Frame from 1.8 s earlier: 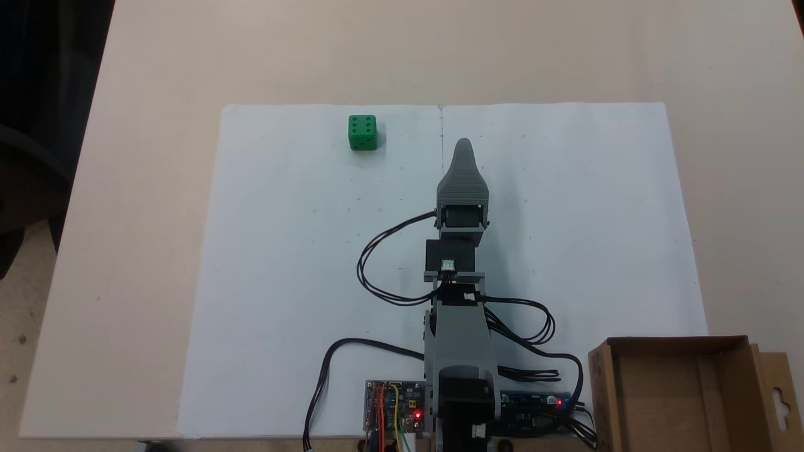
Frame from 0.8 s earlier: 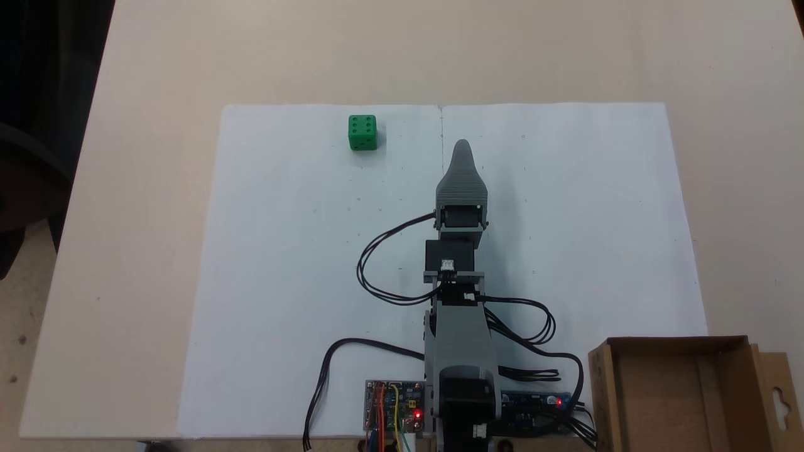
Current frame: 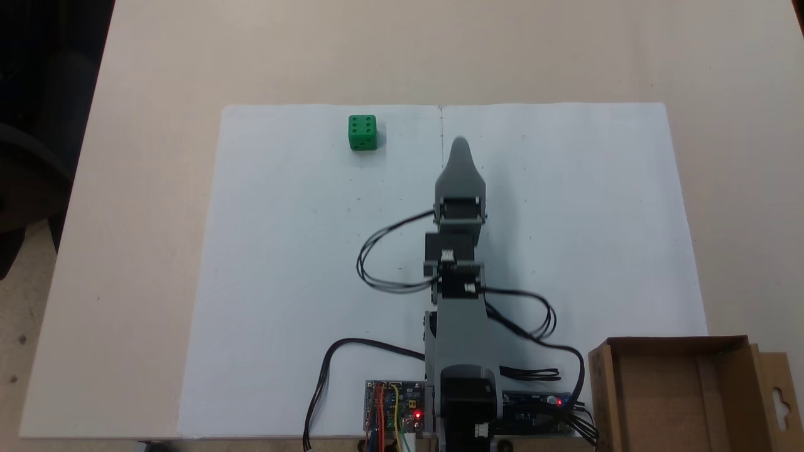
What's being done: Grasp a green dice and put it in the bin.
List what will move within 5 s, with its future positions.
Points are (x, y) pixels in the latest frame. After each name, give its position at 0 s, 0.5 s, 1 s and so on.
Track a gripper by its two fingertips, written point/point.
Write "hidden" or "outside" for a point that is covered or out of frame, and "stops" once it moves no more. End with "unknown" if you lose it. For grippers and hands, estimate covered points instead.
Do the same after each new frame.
gripper: (461, 136)/(454, 159) (423, 110)/(423, 147) (417, 119)/(421, 161) (418, 122)/(413, 159) (396, 109)/(389, 145) (380, 109)/(375, 144) (379, 108)/(374, 143) (373, 103)/(369, 138) (361, 107)/(359, 143) (362, 113)/(359, 147) (362, 115)/(359, 148)

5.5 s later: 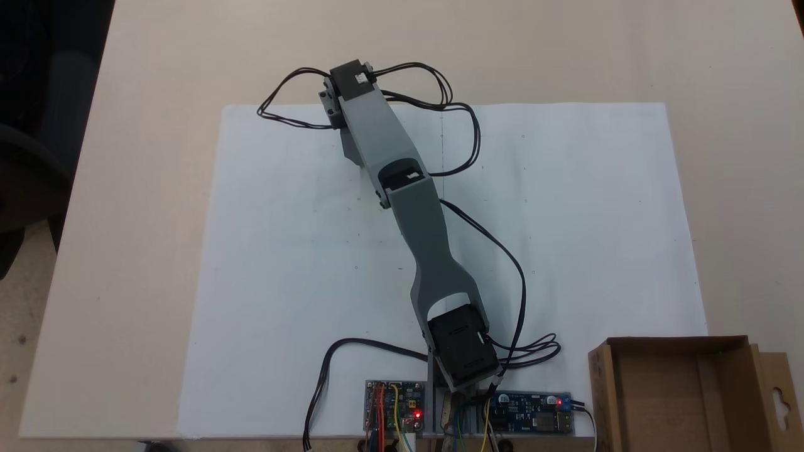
gripper: (362, 114)/(360, 148) (365, 113)/(362, 146) (365, 128)/(363, 147) (382, 119)/(379, 137) (538, 93)/(522, 110) (697, 210)/(672, 222) (740, 321)/(710, 327) (727, 373)/(698, 378) (724, 383)/(678, 389) (785, 331)/(729, 346) (635, 70)/(607, 110)

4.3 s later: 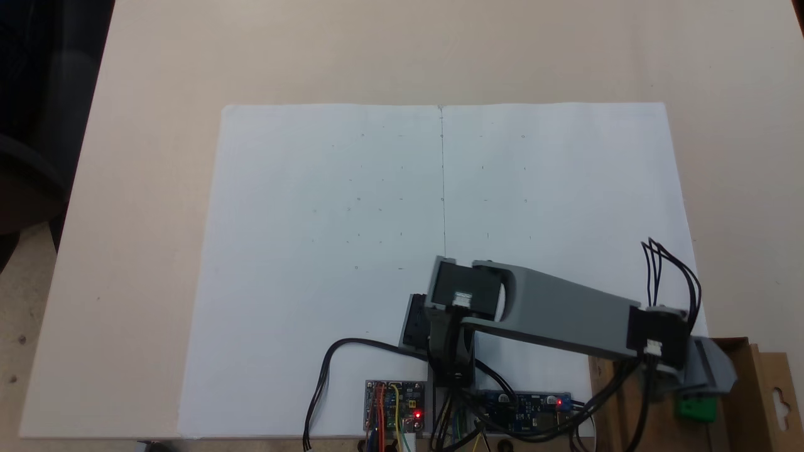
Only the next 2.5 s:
gripper: (742, 378)/(688, 386) (741, 144)/(699, 177) (509, 111)/(498, 150) (454, 164)/(451, 200) (455, 165)/(451, 194) (459, 149)/(454, 171)

